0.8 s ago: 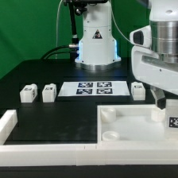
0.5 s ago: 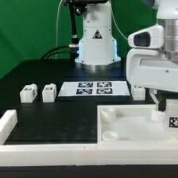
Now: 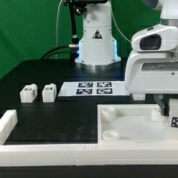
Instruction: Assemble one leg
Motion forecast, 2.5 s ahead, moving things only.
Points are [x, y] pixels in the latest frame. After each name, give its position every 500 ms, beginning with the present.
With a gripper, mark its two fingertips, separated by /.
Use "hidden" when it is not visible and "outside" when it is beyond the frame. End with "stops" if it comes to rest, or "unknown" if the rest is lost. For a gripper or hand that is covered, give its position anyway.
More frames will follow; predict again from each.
white table leg with marker tags: [176, 119] [176, 120] [173, 120] [172, 120] [171, 120] [170, 120]
gripper: [167, 115]/outside [169, 115]/outside [170, 114]/outside [176, 113]/outside outside/[176, 121] outside/[174, 123]

